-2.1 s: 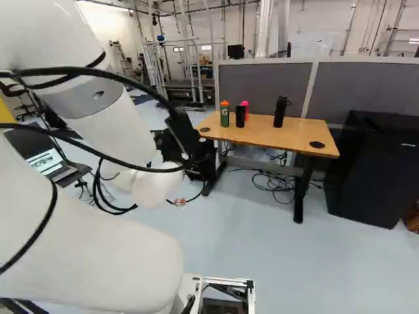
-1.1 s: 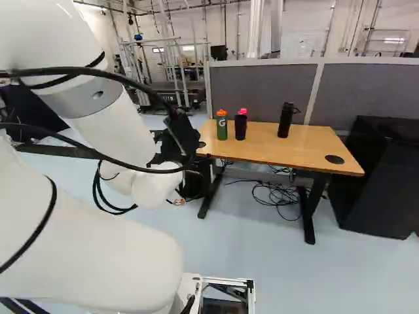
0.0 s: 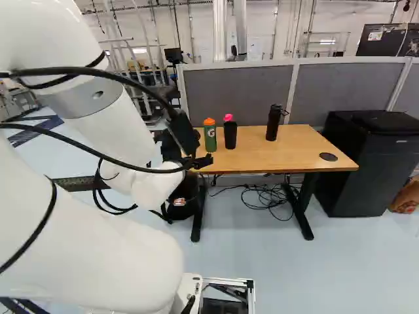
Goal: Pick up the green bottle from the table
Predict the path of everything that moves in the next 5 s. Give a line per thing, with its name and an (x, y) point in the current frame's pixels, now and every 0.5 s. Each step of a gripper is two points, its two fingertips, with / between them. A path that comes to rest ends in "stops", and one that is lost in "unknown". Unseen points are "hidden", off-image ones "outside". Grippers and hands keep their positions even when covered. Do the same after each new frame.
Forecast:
black robot gripper: (212, 159)/(183, 151) (208, 156)/(180, 148) (209, 151)/(183, 144) (211, 147)/(186, 140) (212, 143)/(188, 137) (211, 141)/(189, 135) (212, 142)/(192, 135) (215, 142)/(195, 134) (217, 141)/(199, 133) (214, 139)/(200, 133) (213, 135)/(200, 131)

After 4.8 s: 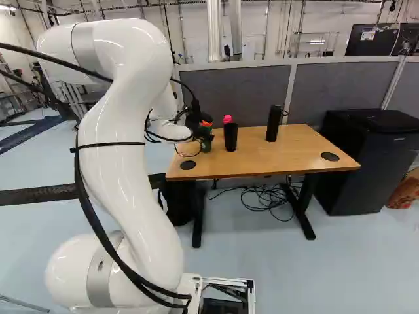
green bottle with orange cap: (206, 135) (206, 130) (207, 125) (209, 120) (207, 118) (207, 120) (205, 126) (202, 138) (198, 149) (195, 156) (194, 158)
black robot gripper: (213, 137)/(200, 133) (213, 132)/(200, 128) (216, 127)/(201, 123) (218, 121)/(203, 118) (217, 119)/(201, 116) (217, 120)/(200, 118) (214, 127)/(198, 124) (210, 138)/(194, 135) (206, 150)/(190, 146) (204, 156)/(187, 152) (204, 158)/(187, 154)

